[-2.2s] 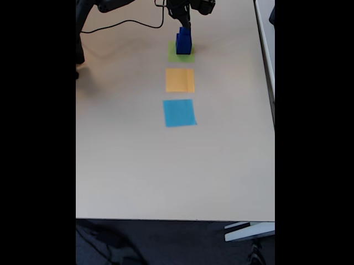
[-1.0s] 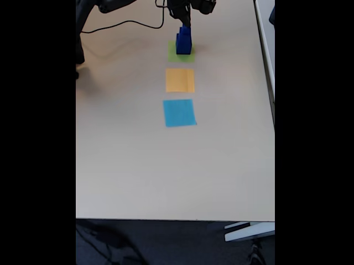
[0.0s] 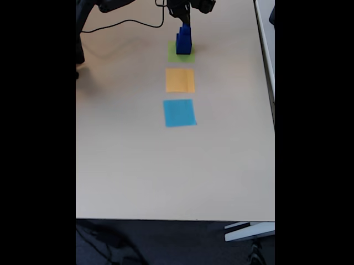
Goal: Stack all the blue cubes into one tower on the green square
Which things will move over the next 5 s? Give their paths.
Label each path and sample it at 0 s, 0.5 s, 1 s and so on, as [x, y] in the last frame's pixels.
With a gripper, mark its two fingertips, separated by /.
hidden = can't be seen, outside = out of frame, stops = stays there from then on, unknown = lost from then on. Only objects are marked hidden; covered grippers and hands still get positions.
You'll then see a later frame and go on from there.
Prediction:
gripper: [191, 21]/[191, 23] [190, 23]/[190, 25] [190, 23]/[190, 25] [189, 23]/[189, 26] [191, 22]/[191, 29] [210, 9]/[213, 17] outside outside [140, 25]/[140, 25] [122, 51]/[122, 51] [120, 60]/[120, 60]

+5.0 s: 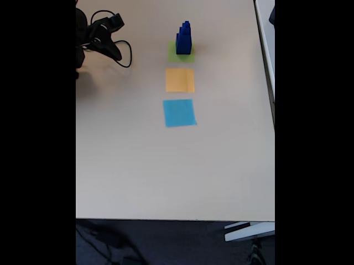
gripper: [120, 60]/[120, 60] [119, 62]/[120, 62] [116, 67]/[116, 67] stops

